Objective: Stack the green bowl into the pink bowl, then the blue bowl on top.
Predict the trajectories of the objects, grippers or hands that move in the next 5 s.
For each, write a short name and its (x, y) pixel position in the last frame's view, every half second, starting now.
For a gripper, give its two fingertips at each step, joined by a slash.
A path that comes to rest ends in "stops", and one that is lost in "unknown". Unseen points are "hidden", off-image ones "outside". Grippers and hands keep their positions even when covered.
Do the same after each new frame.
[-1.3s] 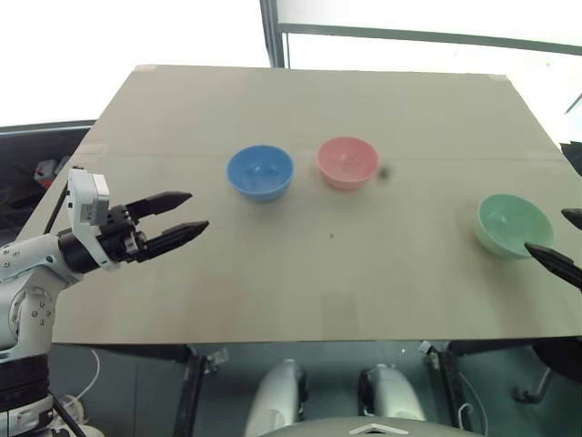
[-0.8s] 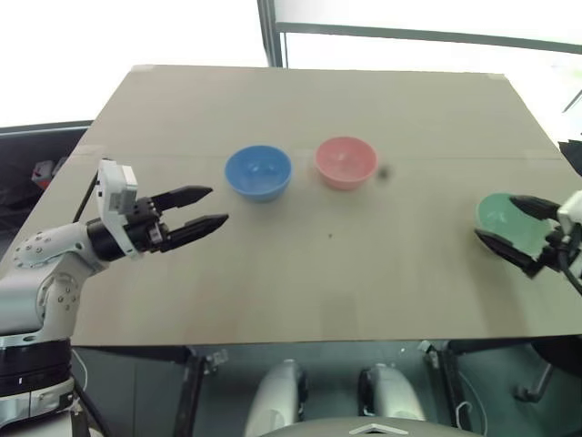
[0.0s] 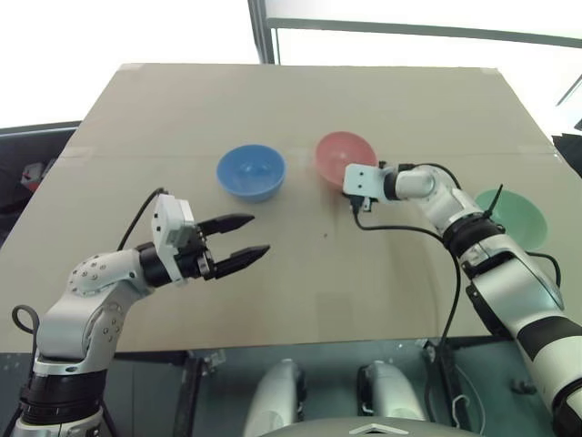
pink bowl: (346, 160) (358, 191) (365, 212) stops
green bowl: (508, 221) (507, 221) (512, 225) (519, 226) (528, 229) (541, 236) (541, 234) (538, 214) (356, 181) (360, 190) (364, 199)
left gripper: (255, 217)/(270, 247) (255, 219)/(270, 250) (259, 223)/(272, 255) (288, 223)/(291, 263) (304, 226)/(303, 269) (302, 226)/(303, 268) (304, 225)/(305, 266) (303, 220)/(306, 260) (286, 200)/(301, 229) (280, 194)/(294, 221) (274, 188)/(286, 213)
right gripper: (342, 192)/(356, 171) (350, 224)/(360, 211) (379, 233)/(390, 209) (430, 230)/(458, 206) (469, 231)/(504, 213) (491, 235)/(517, 221) (497, 248)/(515, 236) (503, 239)/(515, 229) (327, 212)/(339, 201) (342, 214)/(358, 191) (357, 216)/(378, 180)

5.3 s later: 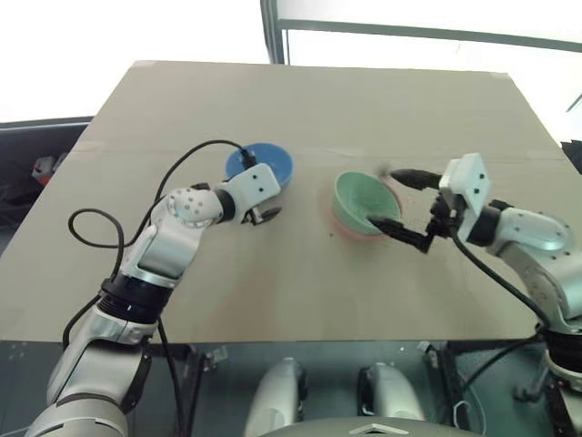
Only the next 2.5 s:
blue bowl: (258, 171) (292, 149) (333, 122) (358, 129) (363, 160) (368, 190)
left gripper: (271, 185)/(282, 208) (299, 171)/(309, 190) (335, 153)/(346, 168) (338, 156)/(348, 170) (298, 169)/(309, 186) (258, 182)/(271, 203)
right gripper: (366, 218)/(389, 174) (391, 219)/(417, 180) (412, 219)/(443, 181) (430, 227)/(464, 189) (447, 242)/(480, 203) (463, 257)/(495, 217)

